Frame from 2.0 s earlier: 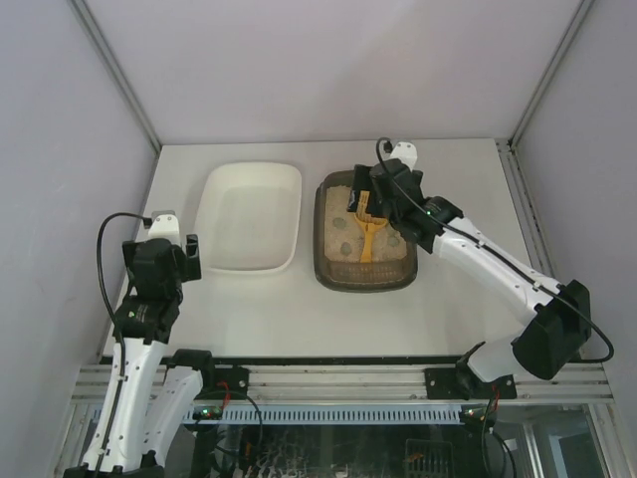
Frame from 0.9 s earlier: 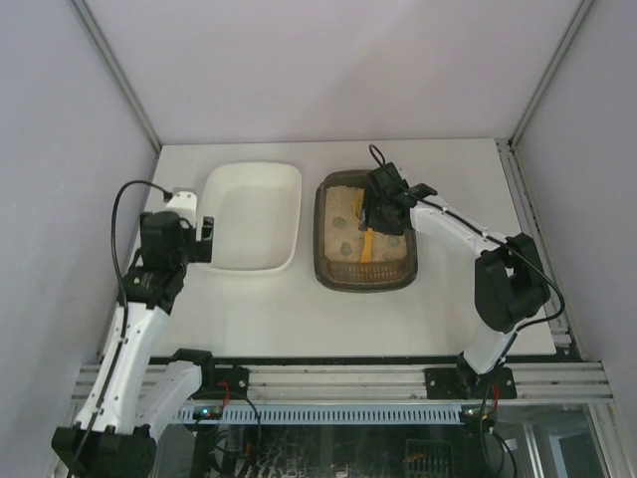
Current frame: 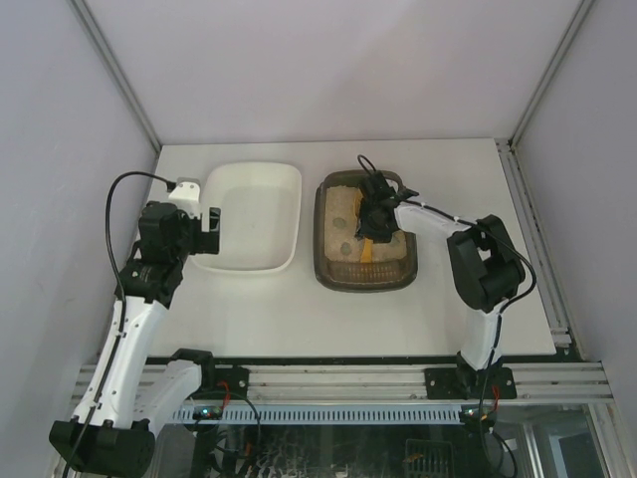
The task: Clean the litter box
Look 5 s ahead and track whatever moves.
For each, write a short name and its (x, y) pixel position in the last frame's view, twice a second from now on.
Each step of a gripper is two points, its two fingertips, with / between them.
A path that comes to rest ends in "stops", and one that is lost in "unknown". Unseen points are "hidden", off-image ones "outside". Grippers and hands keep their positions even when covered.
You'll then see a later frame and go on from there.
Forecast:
yellow slotted litter scoop: (370, 219) (369, 217) (369, 207) (361, 204) (349, 206) (339, 209) (333, 213) (333, 206) (333, 200) (341, 202) (365, 206)
robot's left gripper: (174, 226)/(213, 230) (180, 226)/(219, 231) (197, 222)/(232, 233) (234, 193)/(264, 202) (298, 186)/(319, 190) (316, 195)/(334, 198) (333, 190)/(333, 190) (330, 187)/(330, 187) (329, 182)/(329, 182) (326, 181)/(326, 181) (284, 171)/(303, 163)
robot's right gripper: (361, 238)/(374, 241) (366, 241)/(370, 241) (368, 230)/(373, 230) (365, 220)/(370, 220) (351, 234)/(356, 233) (343, 235)/(348, 234) (341, 237)/(346, 235) (344, 246)/(353, 245) (336, 240)/(341, 241) (334, 240)/(336, 240) (367, 242)/(371, 243)

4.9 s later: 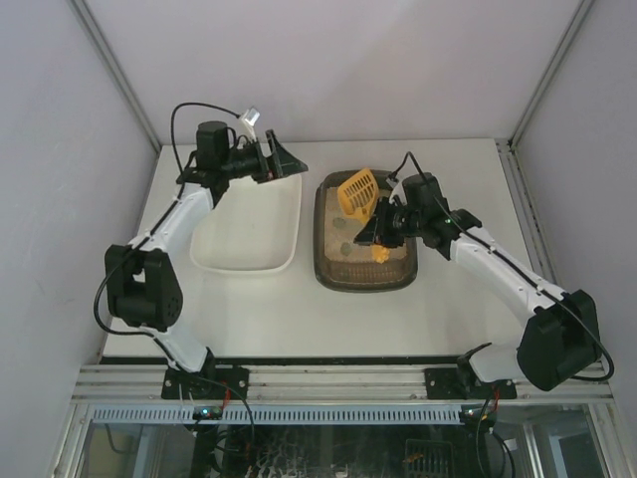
yellow slotted litter scoop: (362, 204) (380, 213) (371, 220) (363, 220) (358, 222) (353, 226) (348, 230) (360, 233) (370, 227) (372, 221) (369, 222)
grey-green litter clump: (339, 223) (339, 223) (339, 223) (338, 223) (336, 224) (333, 224) (331, 225) (343, 227) (359, 221) (366, 216) (370, 216)
robot's left gripper: (291, 173)/(308, 168) (284, 205)/(312, 191) (290, 231)/(314, 213) (295, 237)/(318, 219) (246, 196)/(268, 176) (243, 212)/(265, 193) (245, 219)/(267, 200) (242, 221)/(266, 206) (207, 214)/(234, 209) (188, 231)/(217, 227) (184, 245)/(213, 240)
robot's right gripper: (357, 240)/(360, 241) (380, 248)/(384, 249) (367, 253)/(371, 253) (358, 253)/(362, 253) (349, 260)/(352, 261) (344, 262)/(347, 263) (342, 264)/(345, 266) (355, 266)/(357, 267) (357, 266)/(358, 268) (353, 253)/(354, 254) (346, 255)/(346, 257)

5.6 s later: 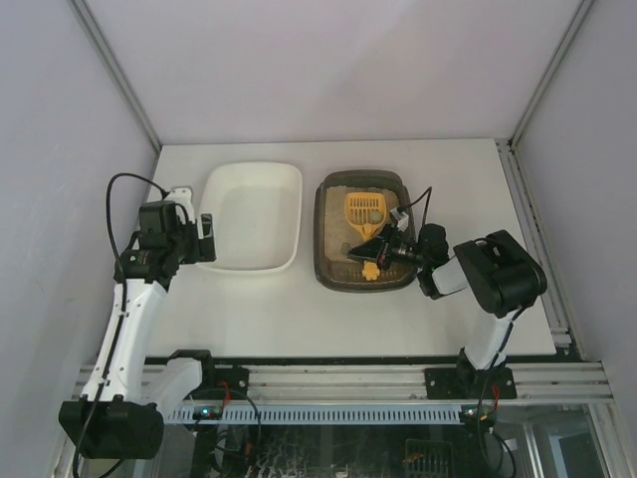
yellow slotted litter scoop: (366, 222) (334, 215) (302, 207) (295, 213) (290, 211) (326, 211) (370, 211) (368, 210) (367, 208) (368, 212) (377, 209)
grey-green litter clump: (375, 216) (334, 207) (296, 196) hidden (249, 263) stops
robot's left gripper: (178, 249)/(211, 247) (148, 250)/(180, 242) (155, 251)/(183, 239) (151, 249)/(179, 237) (164, 246)/(193, 238) (251, 224)/(278, 227) (293, 214)/(318, 204) (305, 214)/(328, 202) (307, 211)/(329, 200) (306, 208)/(329, 198) (302, 208)/(325, 199)
robot's right gripper: (347, 251)/(348, 253) (324, 234)/(326, 235) (305, 246)/(309, 245) (304, 254)/(307, 251) (307, 242)/(310, 239) (384, 239)/(388, 238) (381, 251)/(385, 249) (381, 248)/(385, 247) (383, 246)/(387, 244) (373, 253)/(377, 251) (368, 249)/(372, 249)

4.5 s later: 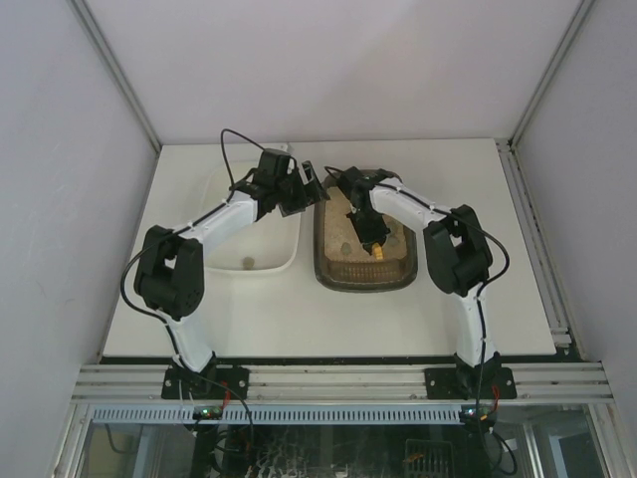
yellow slotted litter scoop: (368, 212) (378, 209) (382, 219) (378, 217) (373, 218) (373, 222) (373, 218) (369, 214) (368, 210) (367, 220) (366, 216)
grey-green litter clump: hidden hidden (369, 219) (366, 216) (361, 213) (360, 212) (360, 208) (356, 207) stops
robot's left gripper: (306, 208)/(329, 198) (301, 208)/(325, 199) (290, 203)/(315, 197) (270, 203)/(297, 199) (236, 195)/(265, 200) (217, 233)/(243, 243) (213, 247)/(239, 258) (211, 248)/(238, 260) (210, 250)/(240, 262) stops
robot's right gripper: (373, 253)/(377, 252) (368, 249)/(372, 249) (375, 257)/(379, 257) (370, 249)/(373, 250) (362, 247)/(364, 248) (358, 251)/(359, 253) (359, 249)/(359, 251) (358, 248)/(358, 249) stops

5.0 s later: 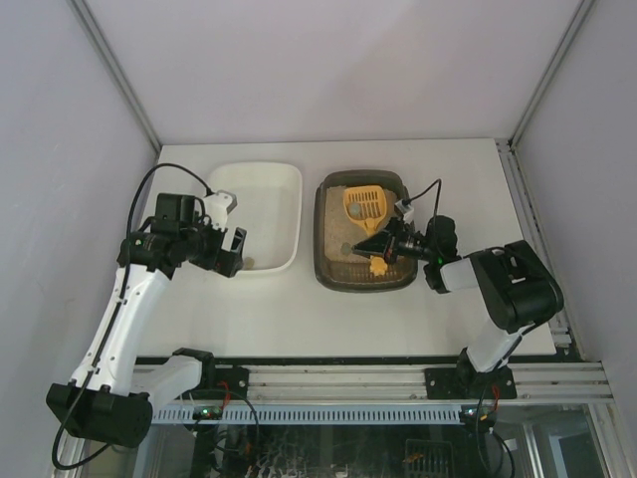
yellow slotted litter scoop: (366, 216) (366, 217) (318, 204) (284, 225) (296, 221) (308, 215) (321, 209) (367, 202) (364, 201) (375, 204) (376, 203)
grey-green litter clump: (354, 209) (354, 211) (307, 203) (286, 206) hidden hidden hidden hidden hidden hidden hidden
robot's left gripper: (210, 251)/(241, 264) (210, 251)/(241, 264) (194, 247)/(228, 255) (155, 246)/(191, 243) (151, 242)/(188, 237) (151, 242)/(188, 236) (156, 242)/(192, 235) (167, 241)/(201, 230) (160, 235)/(195, 222) (160, 230)/(194, 218) (161, 228)/(195, 216)
robot's right gripper: (354, 245)/(354, 247) (354, 247)/(354, 249) (316, 246)/(318, 246) (297, 263)/(301, 261) (312, 254)/(315, 252) (302, 260)/(304, 256) (344, 240)/(347, 237) (401, 234)/(404, 231) (395, 223)/(397, 220) (404, 229)/(406, 226) (408, 234)/(410, 232)

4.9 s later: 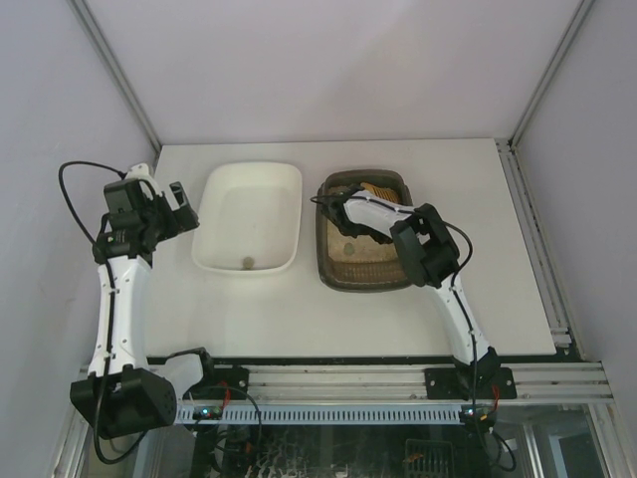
yellow slotted litter scoop: (377, 203) (362, 205) (362, 205) (362, 200) (369, 197) (375, 199) (376, 201) (377, 204) (373, 203) (368, 202) (365, 207)
robot's right gripper: (410, 233)/(412, 230) (395, 238)/(397, 235) (402, 233)/(404, 230) (386, 235)/(389, 233) (378, 234)/(381, 232) (371, 238)/(374, 237) (371, 245)/(373, 246) (368, 241)/(370, 242) (363, 243)/(365, 243) (356, 240)/(358, 240) (353, 242)/(354, 243)

